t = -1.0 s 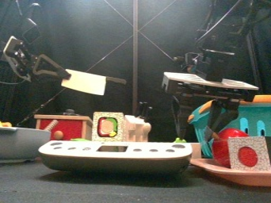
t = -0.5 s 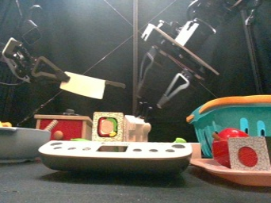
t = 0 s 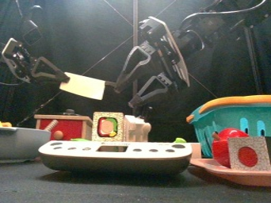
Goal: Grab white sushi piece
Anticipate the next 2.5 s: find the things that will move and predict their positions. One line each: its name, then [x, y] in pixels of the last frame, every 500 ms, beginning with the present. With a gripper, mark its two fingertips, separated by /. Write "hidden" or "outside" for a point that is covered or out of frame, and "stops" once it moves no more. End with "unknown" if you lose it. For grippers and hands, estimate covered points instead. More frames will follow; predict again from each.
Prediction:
right gripper: [116, 92]/[130, 106] [116, 93]/[125, 104] [112, 113]/[121, 120] [111, 117]/[121, 126] [113, 120]/[121, 128] [116, 121]/[120, 127]

